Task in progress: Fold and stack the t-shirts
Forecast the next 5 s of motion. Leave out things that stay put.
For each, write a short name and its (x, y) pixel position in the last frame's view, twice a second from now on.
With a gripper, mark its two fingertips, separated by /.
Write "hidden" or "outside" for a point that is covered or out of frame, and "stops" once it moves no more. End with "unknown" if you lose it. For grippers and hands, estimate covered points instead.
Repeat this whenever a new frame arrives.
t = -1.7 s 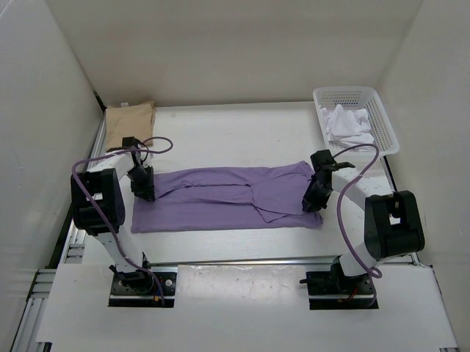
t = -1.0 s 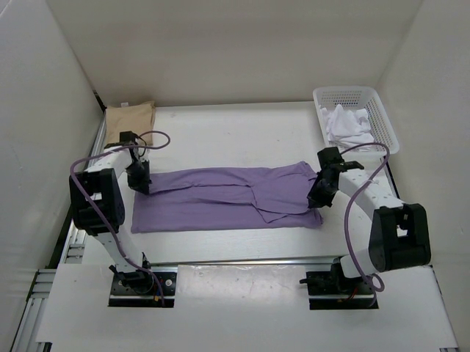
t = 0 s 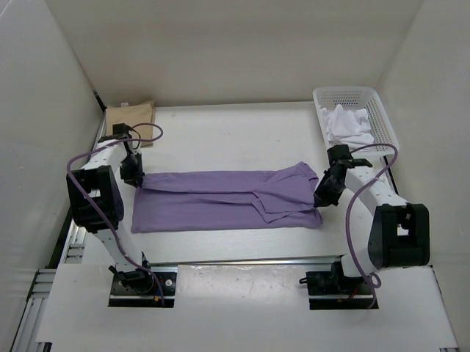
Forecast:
robot's left gripper: (137, 186)/(140, 186) (125, 179)/(141, 177) (234, 174)/(246, 183) (269, 203)/(276, 210) (264, 208)/(272, 215) (269, 213)/(269, 213) (268, 213)/(268, 213) (265, 211)/(271, 217) (268, 206)/(275, 214) (270, 208)/(270, 208) (265, 214)/(266, 215)

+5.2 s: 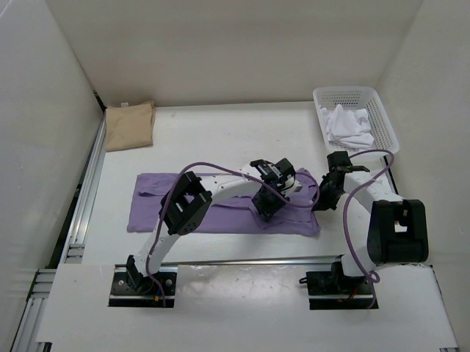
purple t-shirt: (225, 203) (225, 203) (224, 202) (219, 189) (210, 193) (209, 190) (206, 180) (209, 177) (209, 177) (210, 178) (218, 182)
robot's left gripper: (262, 214)/(268, 221) (242, 175)/(256, 185) (132, 188)/(150, 188) (124, 197)/(141, 195) (118, 210)/(139, 207) (111, 206)/(131, 201) (118, 209)/(139, 205) (113, 203)/(135, 198) (95, 200)/(122, 191) (88, 215)/(116, 204) (108, 219)/(134, 211)
robot's right gripper: (313, 209)/(313, 209) (309, 180)/(312, 182) (293, 182)/(294, 182) (268, 139)/(269, 140) (283, 155)/(291, 161) (286, 174)/(290, 178) (264, 122)/(272, 129) (270, 140)/(292, 150) (217, 228)/(236, 233) (187, 238)/(199, 245) (231, 249)/(231, 249)

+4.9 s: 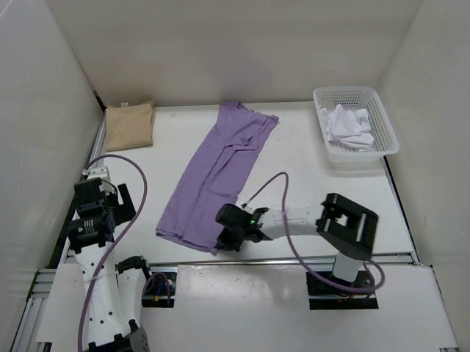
purple t-shirt: (215, 180) (235, 188) (235, 188) (235, 188) (237, 184) (237, 163) (237, 157) (237, 157) (237, 157) (237, 164) (239, 188)
robot's left gripper: (101, 219)/(128, 211) (160, 184)/(182, 190) (191, 231)/(204, 241) (202, 246)/(210, 253) (208, 250)/(208, 250) (204, 177)/(204, 177) (205, 160)/(208, 160) (189, 153)/(201, 153) (199, 195)/(211, 195) (205, 204)/(205, 204) (199, 203)/(211, 212)
robot's right gripper: (217, 246)/(217, 246) (258, 256)/(265, 260) (257, 255)/(269, 259) (256, 260)/(265, 262) (256, 254)/(256, 254) (265, 184)/(265, 184) (262, 162)/(265, 163) (268, 163)/(280, 168) (258, 196)/(265, 200) (264, 205)/(264, 205) (272, 232)/(272, 232)

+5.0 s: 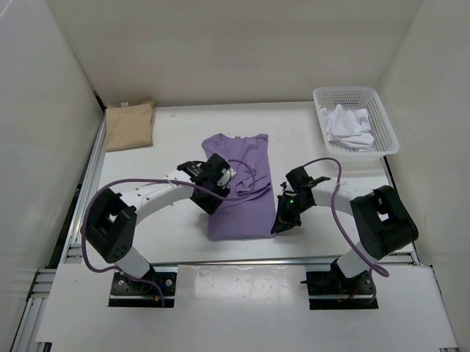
robot's left gripper: (199, 203)/(211, 212) (215, 198)/(227, 210) (216, 195)/(217, 195) (209, 178)/(214, 180) (219, 177)/(232, 186) (228, 197)/(239, 208) (232, 201)/(234, 204) (228, 185)/(232, 188) (207, 153)/(219, 158) (202, 229)/(212, 235) (214, 235)/(220, 238)
robot's right gripper: (272, 232)/(272, 232) (274, 233)/(274, 233) (274, 234)/(274, 234) (274, 234)/(274, 234) (274, 234)/(274, 234) (275, 234)/(275, 234) (275, 235)/(275, 235) stops

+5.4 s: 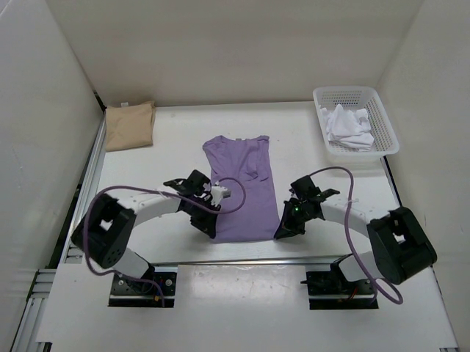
robot's left gripper: (214, 236)/(214, 236) (204, 232)/(204, 232) (203, 191)/(203, 191) (211, 182)/(211, 182) (217, 197)/(217, 197) (220, 196)/(220, 196) (213, 174)/(213, 174) (206, 163)/(216, 158) (199, 176)/(217, 178) (210, 184)/(226, 186) (227, 198)/(227, 198)
robot's right gripper: (275, 237)/(275, 237) (275, 237)/(275, 237) (273, 202)/(273, 202) (278, 201)/(278, 201) (281, 214)/(281, 214) (277, 209)/(277, 209) (272, 180)/(272, 180) (264, 156)/(272, 162) (271, 170)/(284, 176) (262, 182)/(272, 186) (261, 188)/(267, 192)

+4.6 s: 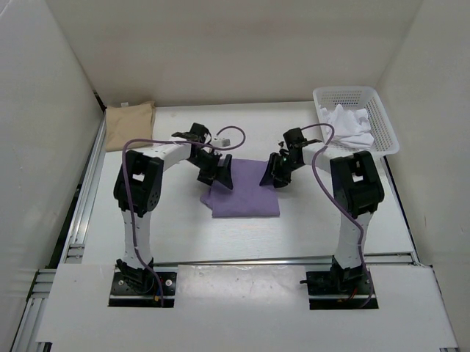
purple t-shirt: (243, 188) (237, 193) (203, 157) (178, 137) (142, 124) (132, 127) (130, 126) stops
white t-shirt: (348, 128) (348, 128) (348, 128) (348, 128) (348, 128) (348, 128) (348, 128) (348, 128) (348, 128) (348, 128) (329, 119)
robot's left gripper: (218, 188)/(232, 189) (218, 194)/(219, 194) (184, 152)/(185, 152) (153, 125)/(154, 125) (119, 113)/(119, 113) (103, 123)/(116, 120) (79, 120)/(94, 113) (114, 116)/(136, 113) (137, 143)/(162, 143) (139, 158)/(162, 159) (131, 151)/(157, 151)
robot's right gripper: (261, 184)/(268, 188) (262, 187)/(270, 192) (276, 176)/(285, 180) (282, 185)/(292, 189) (285, 190)/(295, 195) (285, 187)/(295, 192) (283, 182)/(294, 186) (308, 122)/(322, 129) (333, 115)/(343, 125) (342, 126)/(342, 126) (366, 39)/(366, 39)

